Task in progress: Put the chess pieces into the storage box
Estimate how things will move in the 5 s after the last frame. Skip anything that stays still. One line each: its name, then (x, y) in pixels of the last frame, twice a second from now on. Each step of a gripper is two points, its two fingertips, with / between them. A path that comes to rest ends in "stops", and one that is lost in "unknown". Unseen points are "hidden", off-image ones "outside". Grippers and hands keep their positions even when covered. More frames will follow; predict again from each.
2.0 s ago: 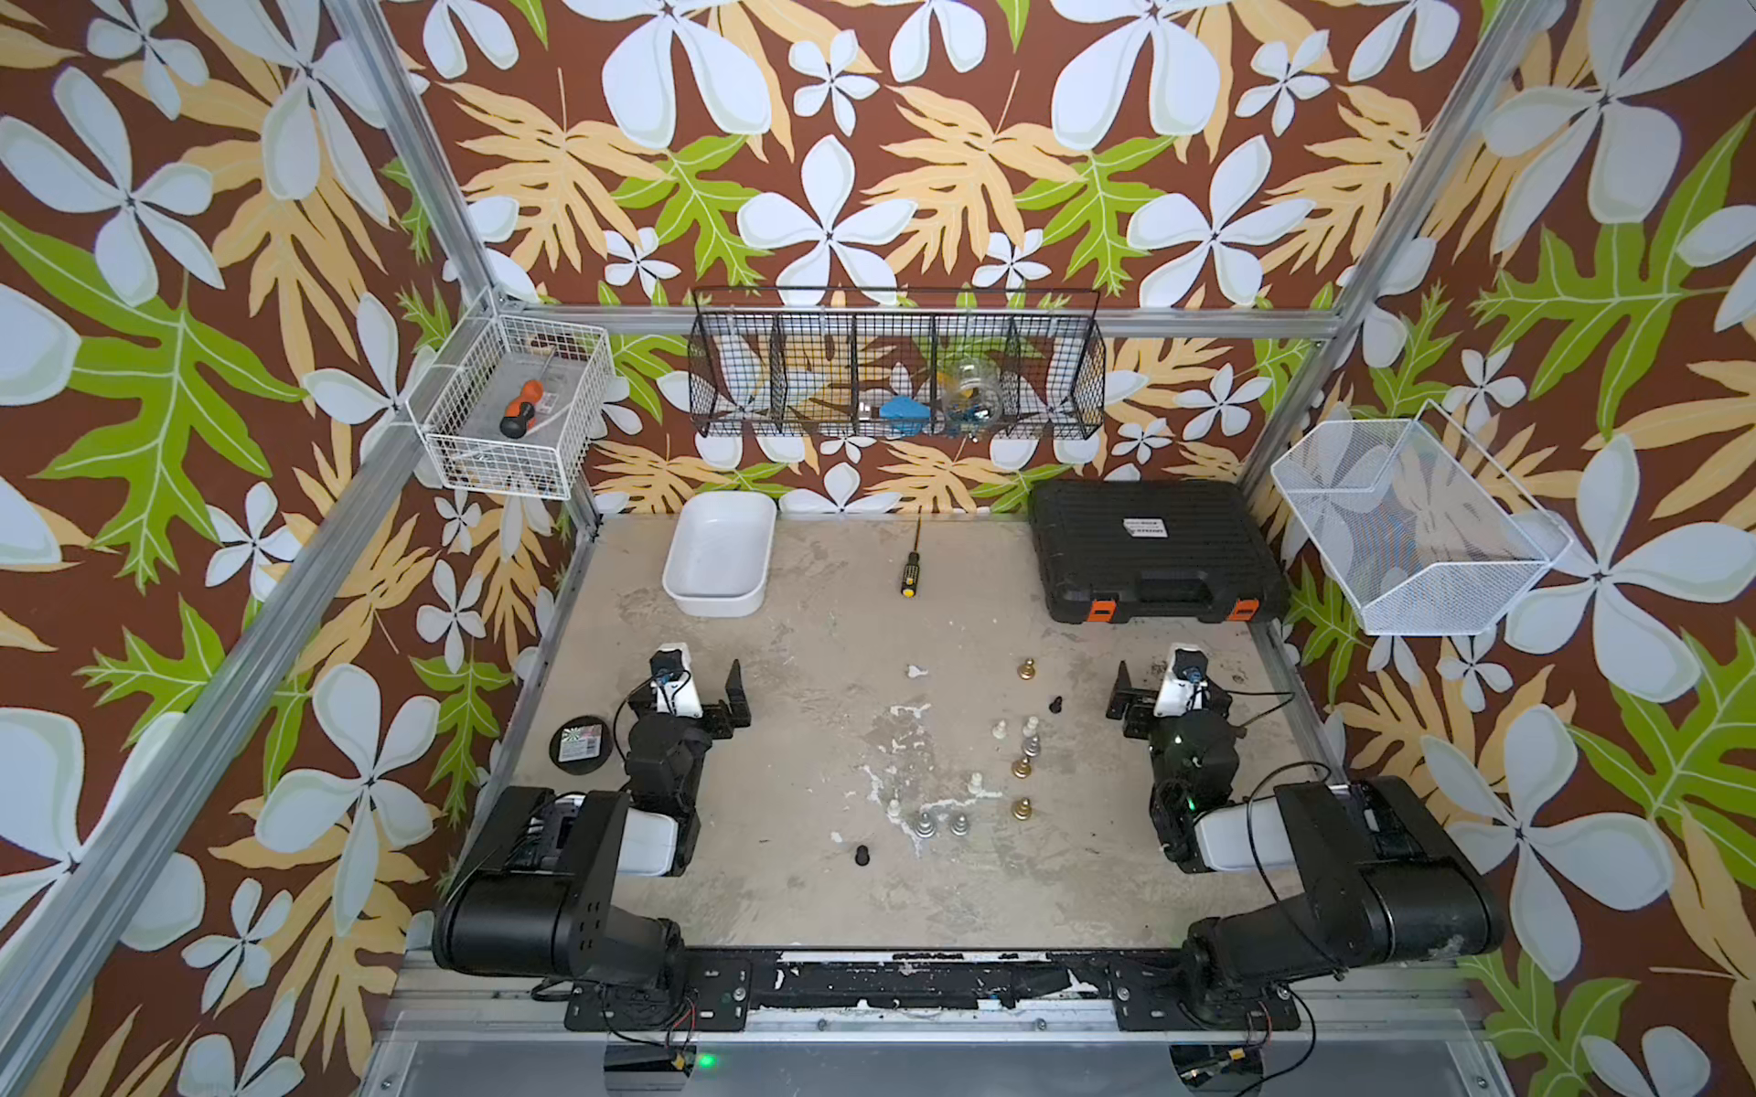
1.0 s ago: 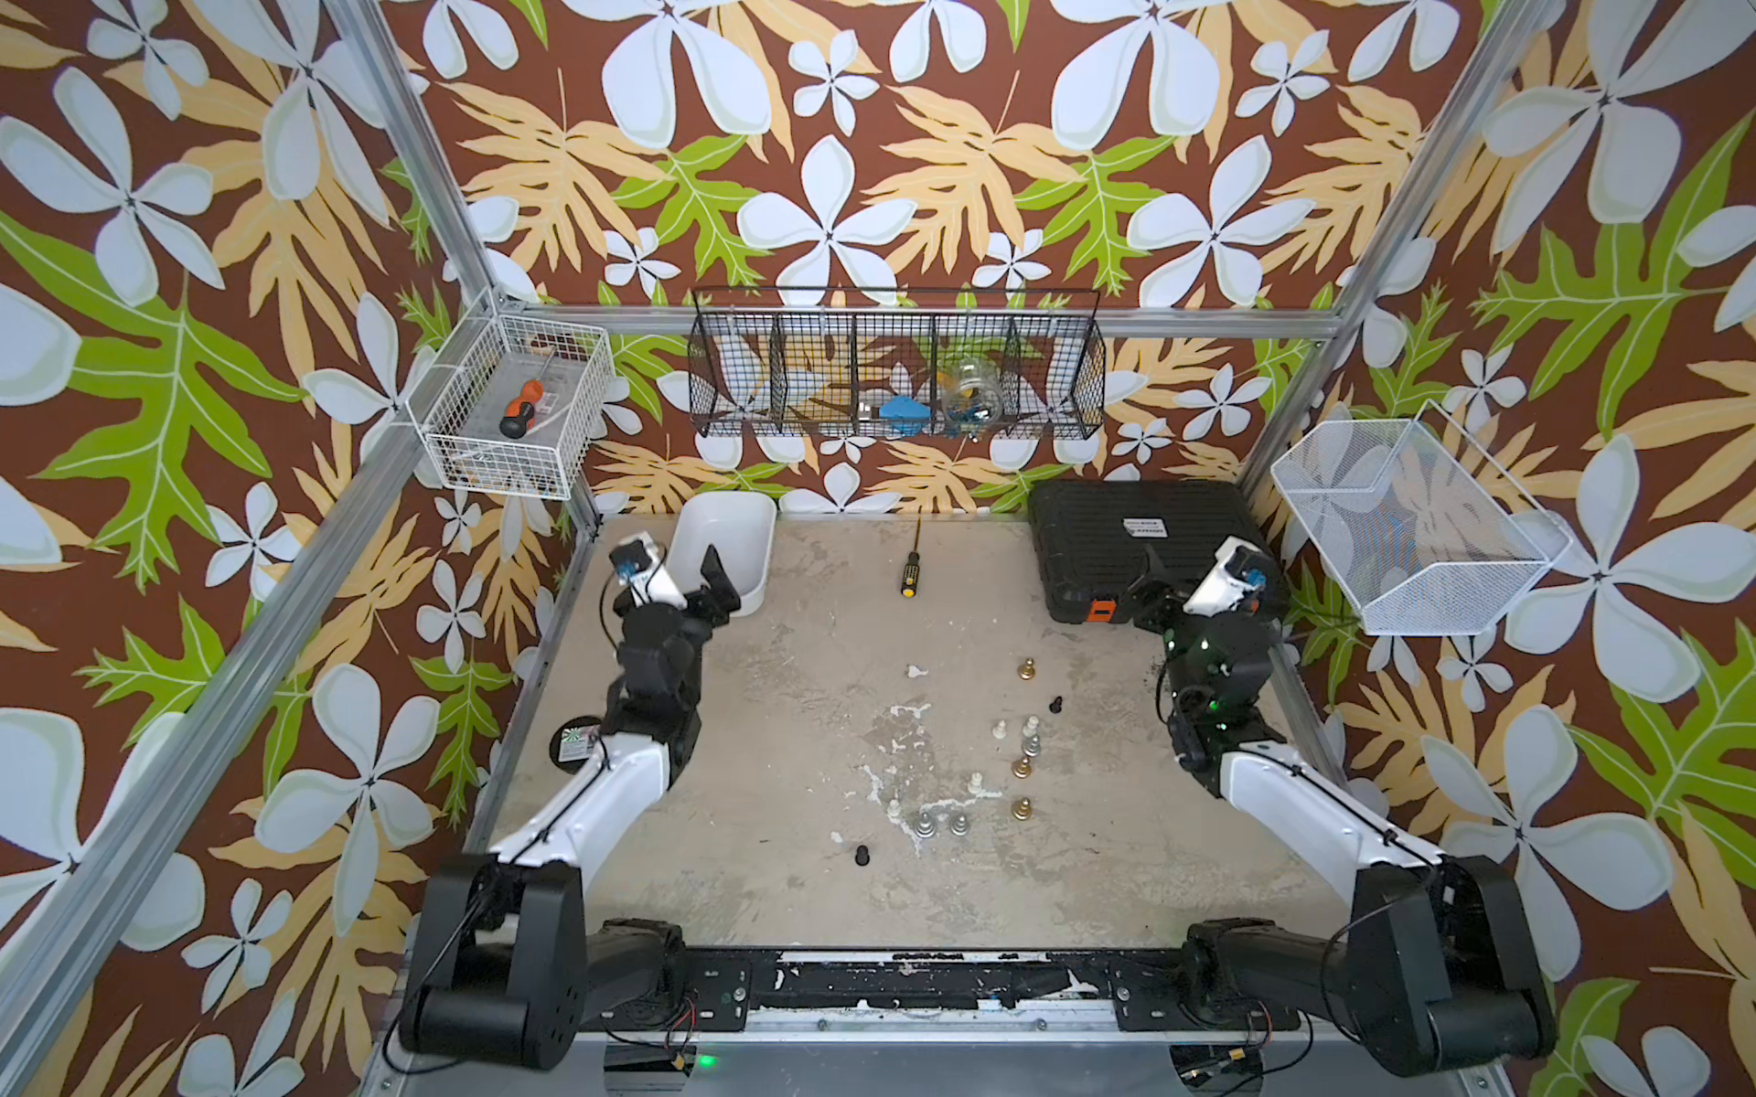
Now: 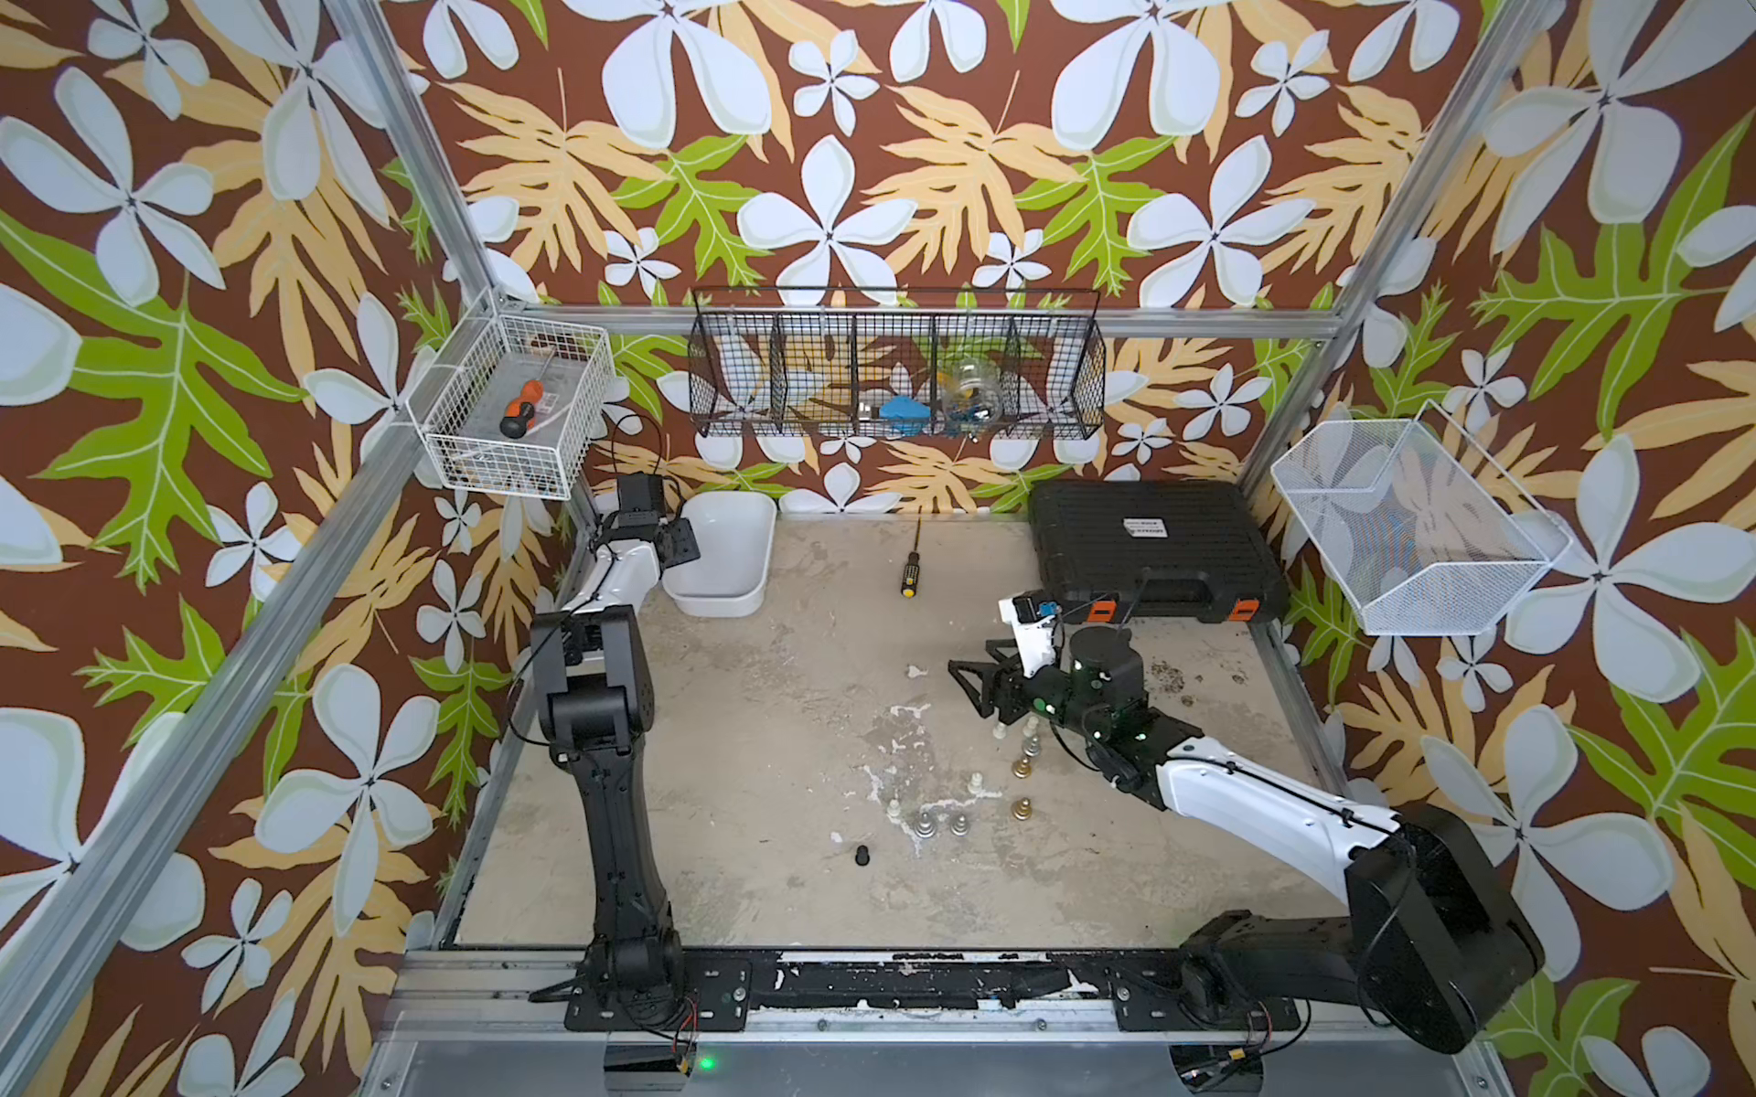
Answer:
white storage box: (719, 551) (722, 551) (743, 587) (829, 625) (886, 651) (907, 673) (909, 686) stops
robot's left gripper: (651, 551)/(686, 540) (675, 555)/(686, 553) (696, 598)/(698, 597) (783, 631)/(786, 630) (843, 668)/(846, 667) (854, 681)/(857, 680) (854, 694)/(857, 694) (856, 696)/(859, 696) (857, 694)/(863, 694) (850, 690)/(864, 688) (834, 715)/(859, 715)
robot's right gripper: (951, 665)/(986, 646) (947, 663)/(981, 642) (949, 667)/(982, 646) (976, 688)/(1013, 668) (1018, 694)/(1061, 680) (1016, 693)/(1058, 680) (1014, 691)/(1056, 678) (1012, 690)/(1055, 678) (1011, 690)/(1054, 677) (1010, 691)/(1053, 679) (990, 748)/(1027, 718)

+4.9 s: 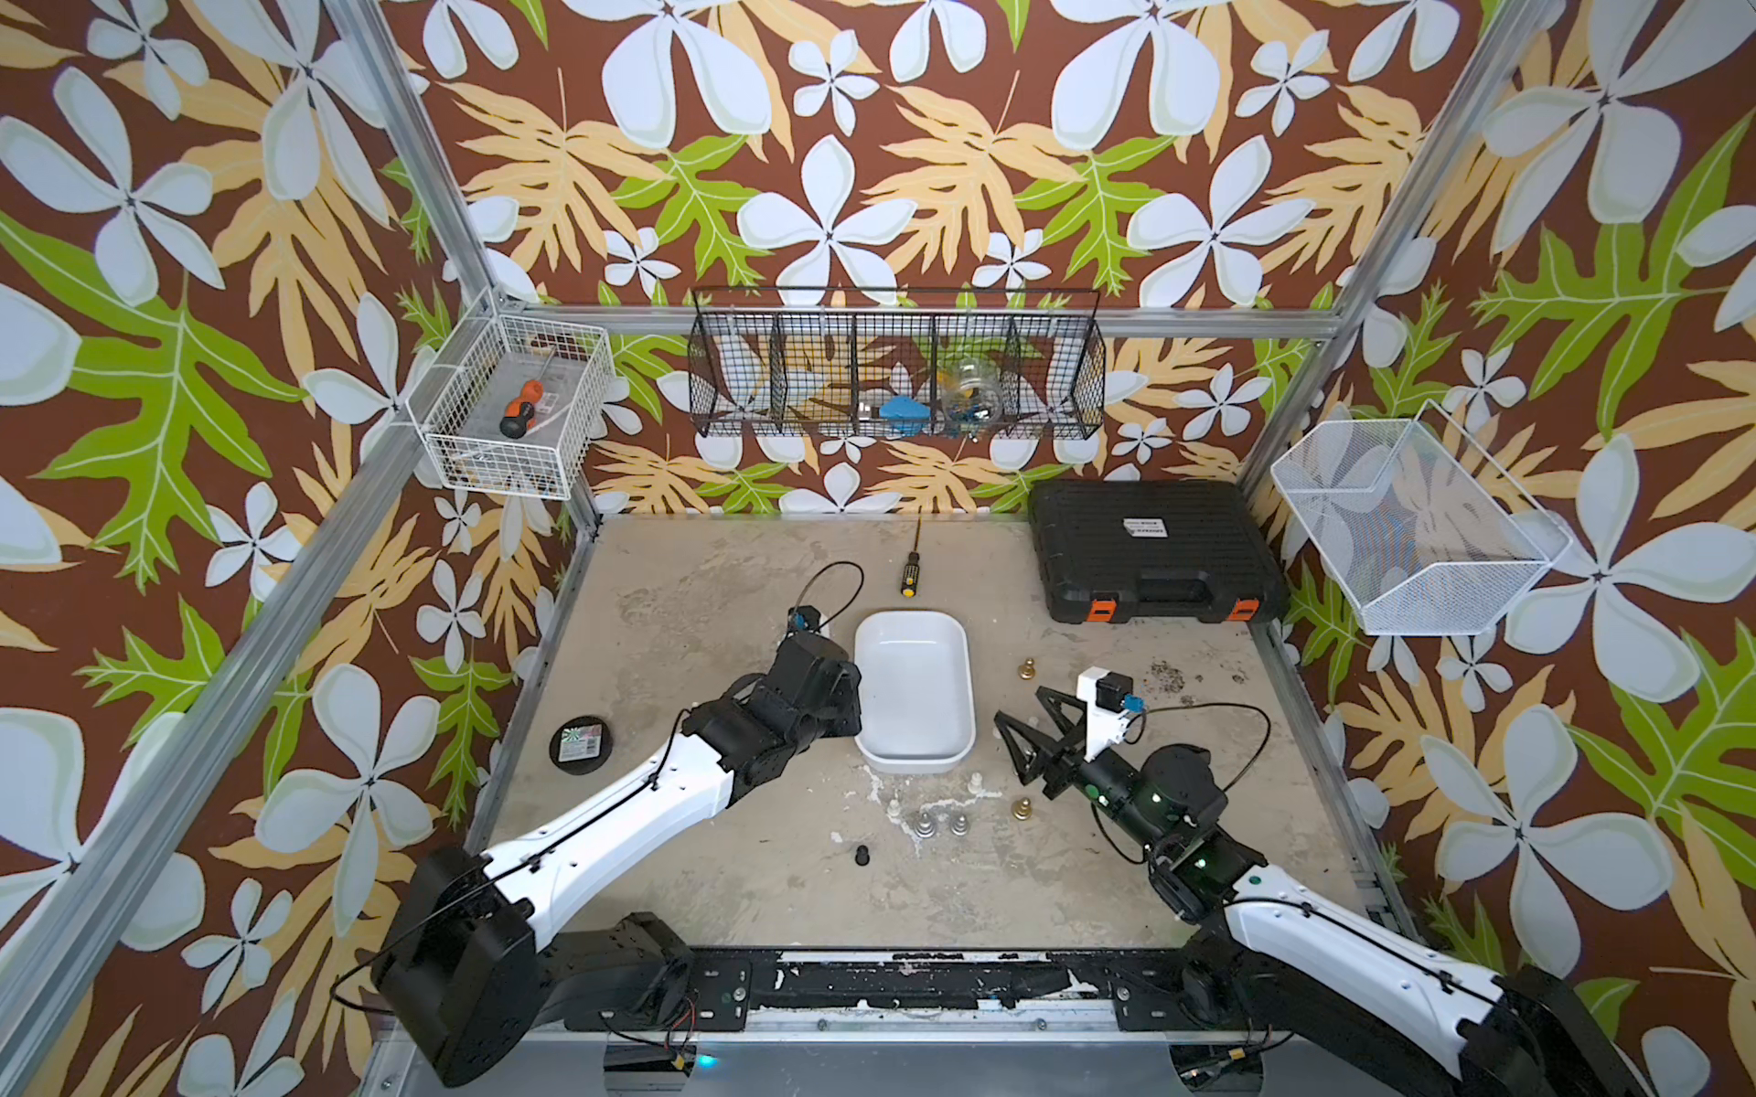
robot's left gripper: (831, 694)/(856, 692) (872, 804)/(896, 810) (850, 845)/(875, 850) (849, 847)/(871, 852) (855, 849)/(868, 851) (860, 837)/(868, 839) (867, 691)/(874, 692) (899, 640)/(906, 642) (896, 641)/(902, 642) stops
robot's right gripper: (997, 718)/(1036, 694) (972, 777)/(1007, 739) stops

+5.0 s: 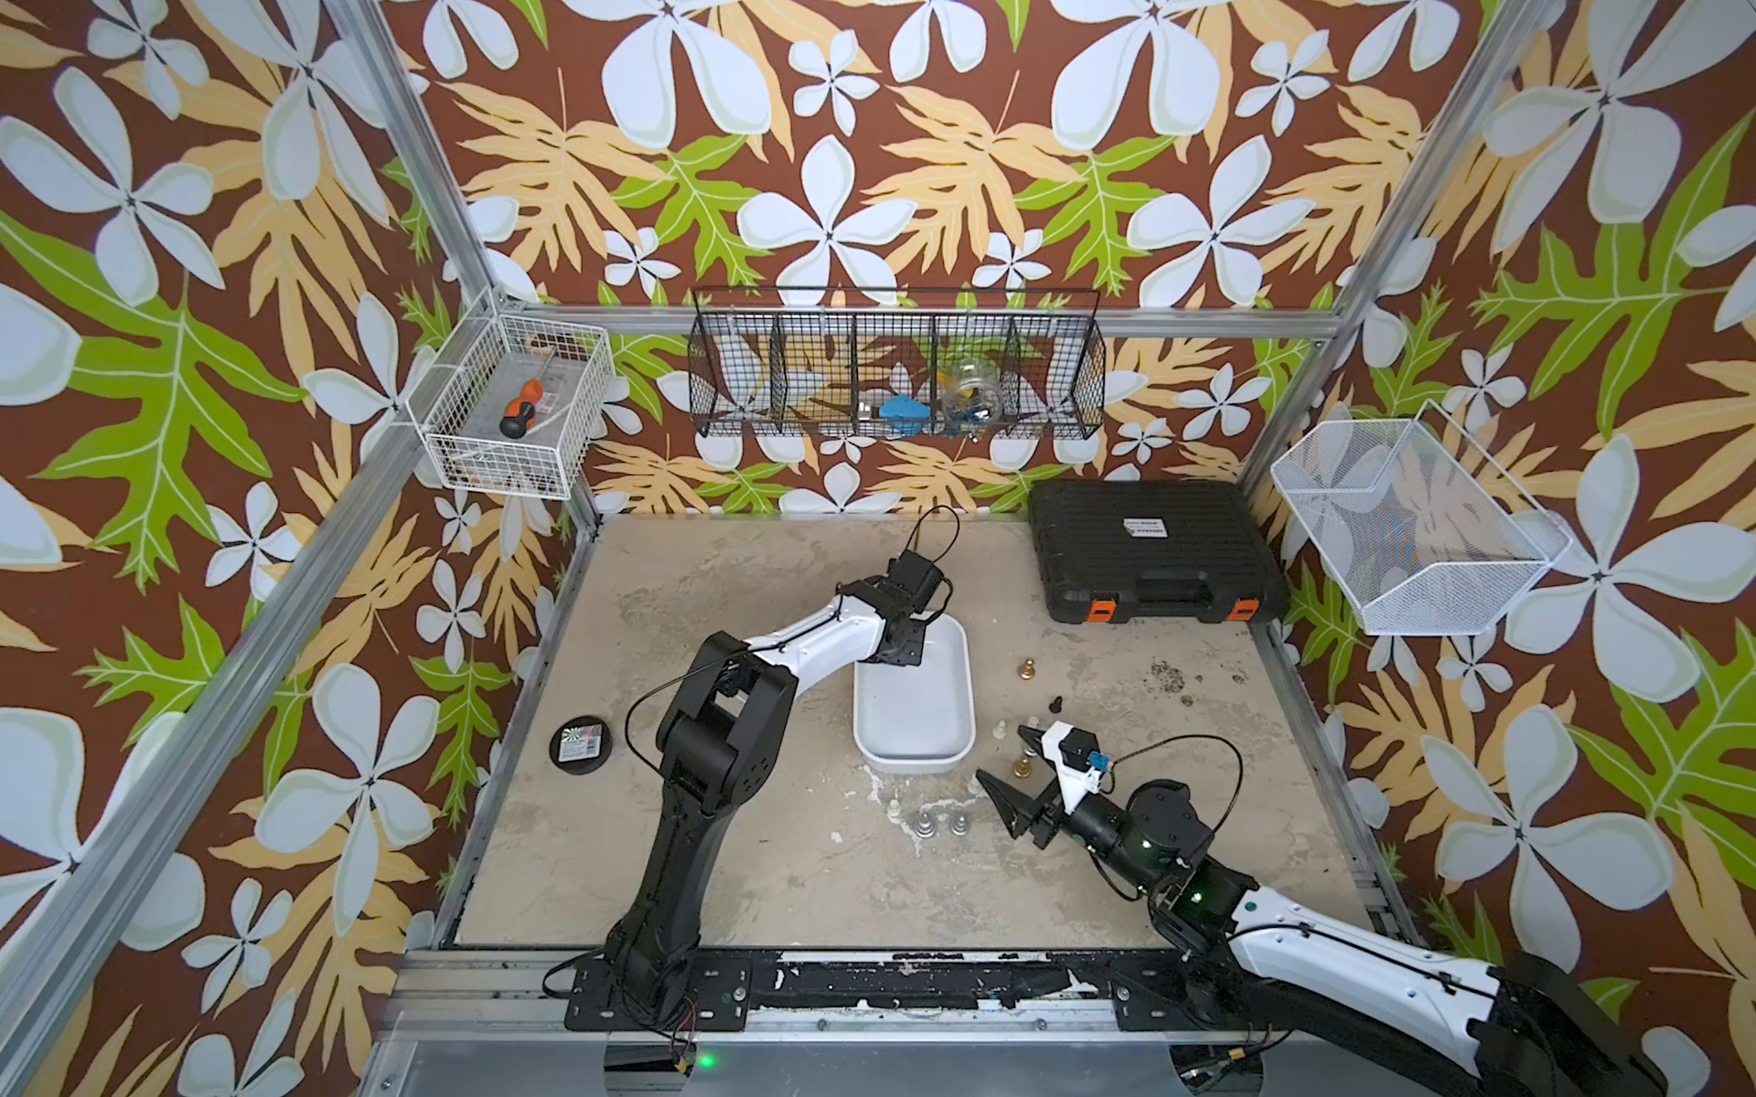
robot's left gripper: (884, 646)/(895, 647) (881, 633)/(902, 636) (853, 649)/(879, 650) (861, 756)/(881, 759) (879, 792)/(898, 795) (882, 800)/(903, 805) (883, 799)/(900, 804) (884, 799)/(901, 804) (889, 796)/(900, 799) (889, 793)/(896, 795) (908, 700)/(915, 701)
robot's right gripper: (978, 773)/(1017, 732) (976, 775)/(1015, 734) (978, 774)/(1016, 734) (981, 785)/(1017, 743) (973, 786)/(1008, 743) (972, 788)/(1007, 743) (973, 787)/(1008, 742) (973, 788)/(1008, 742) (972, 788)/(1007, 743) (974, 786)/(1009, 741) (1007, 744)/(1059, 718)

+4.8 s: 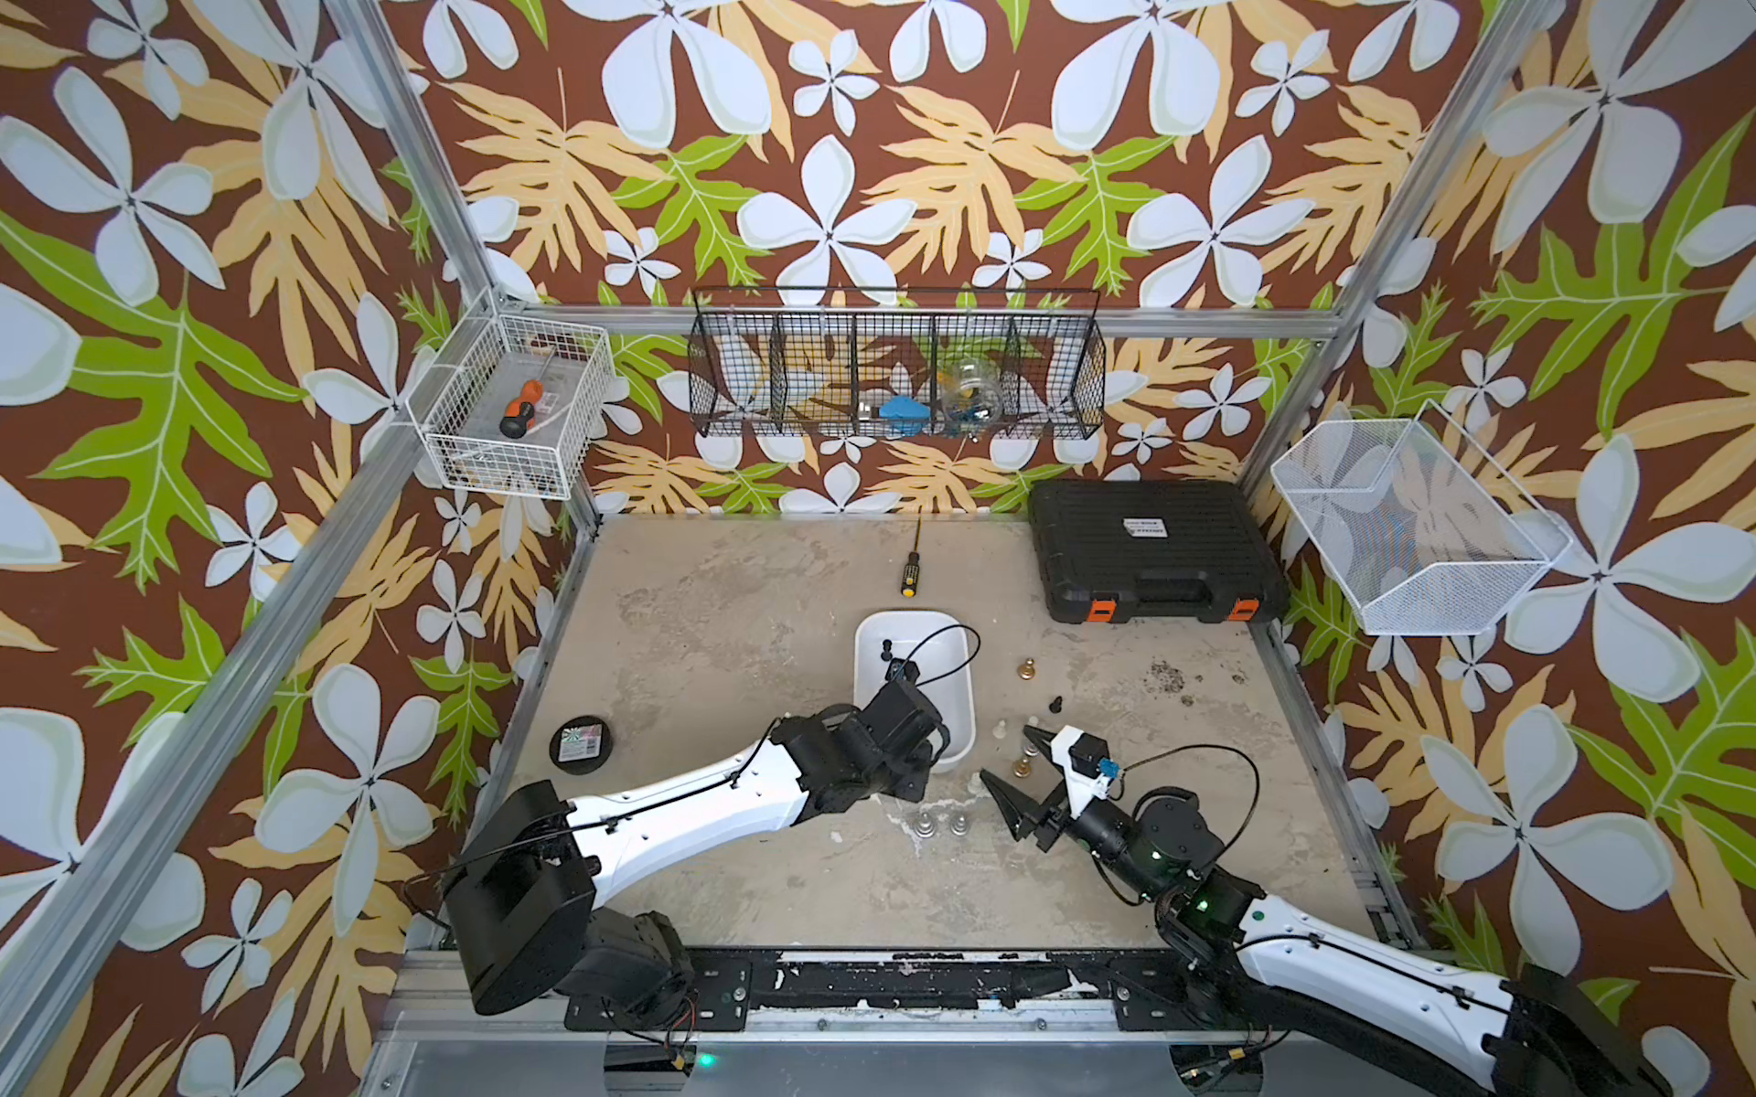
robot's left gripper: (905, 755)/(912, 757) (931, 635)/(938, 636) (919, 638)/(925, 640) (909, 642)/(914, 644) (910, 641)/(916, 643) (907, 639)/(920, 642) (905, 598)/(923, 601) (837, 714)/(858, 723) (840, 740)/(861, 751) stops
robot's right gripper: (984, 771)/(1024, 730) (1014, 741)/(1068, 719) (1010, 744)/(1063, 721) (1011, 743)/(1063, 719) (1011, 743)/(1063, 719) (1012, 744)/(1064, 719) (987, 719)/(1036, 688) (920, 761)/(945, 737) (911, 798)/(934, 773) (911, 816)/(933, 791) (915, 827)/(933, 805)

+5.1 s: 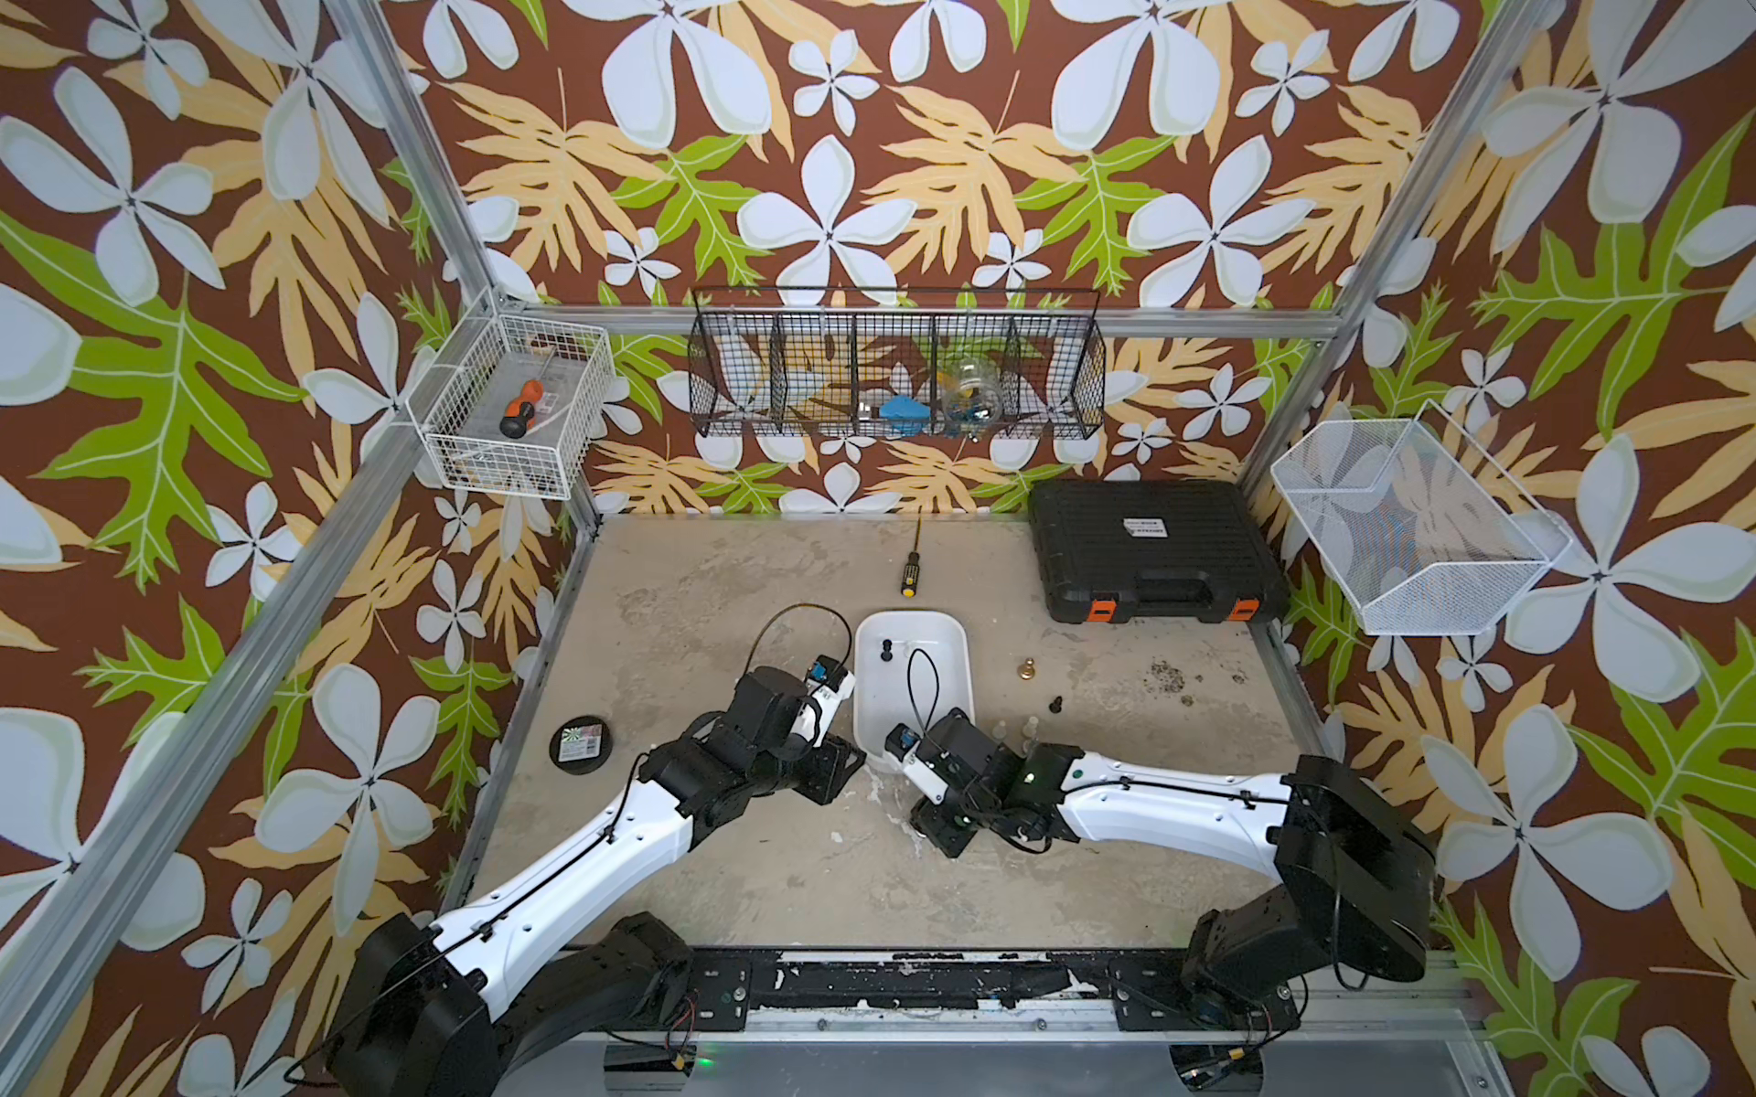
robot's right gripper: (914, 825)/(931, 805) (917, 817)/(924, 809) (917, 708)/(925, 703) (929, 644)/(937, 640) stops

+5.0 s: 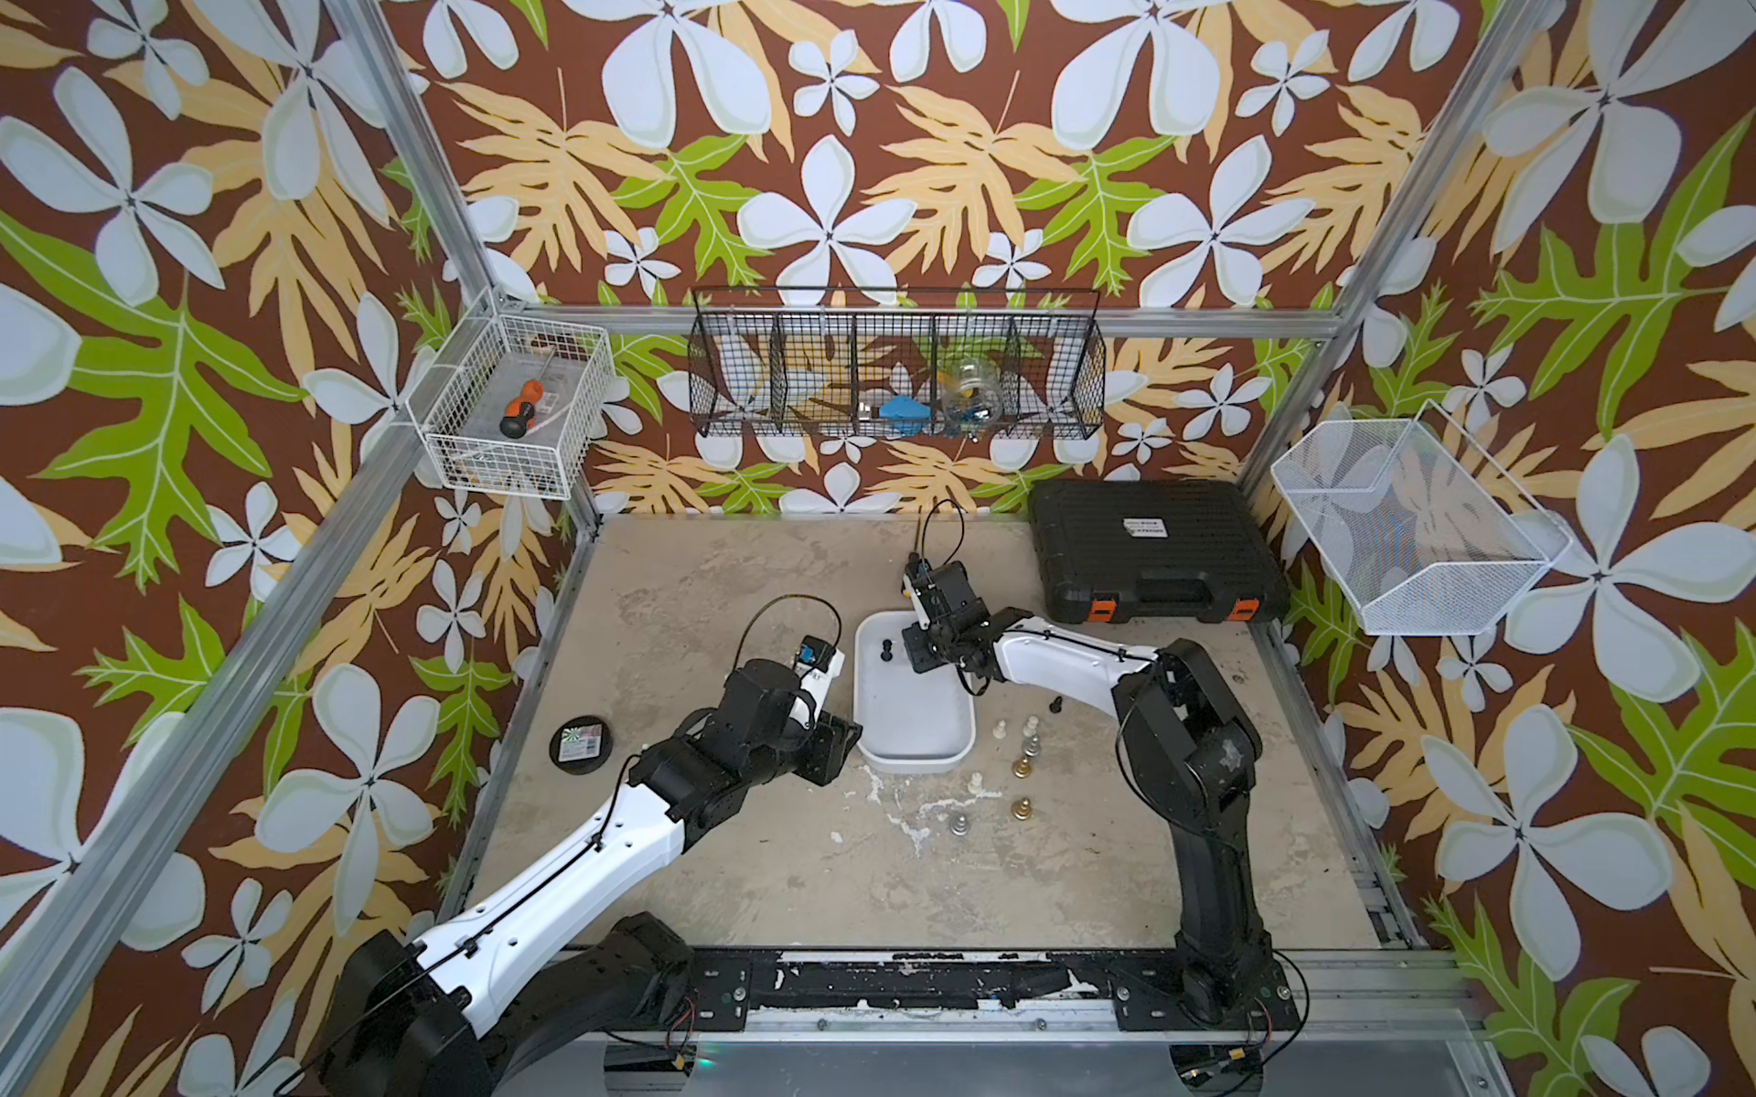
robot's left gripper: (830, 719)/(859, 731) (830, 719)/(859, 731) (830, 719)/(859, 731) (878, 712)/(898, 721) (960, 801)/(976, 813) (968, 815)/(983, 826) (964, 817)/(975, 826) (965, 805)/(979, 815) (954, 811)/(970, 823) (959, 816)/(964, 820) (963, 760)/(970, 764)
robot's right gripper: (918, 638)/(927, 636) (919, 639)/(930, 635) (915, 632)/(937, 625) (966, 655)/(993, 647) (1020, 752)/(1044, 738) (1019, 774)/(1044, 758) stops

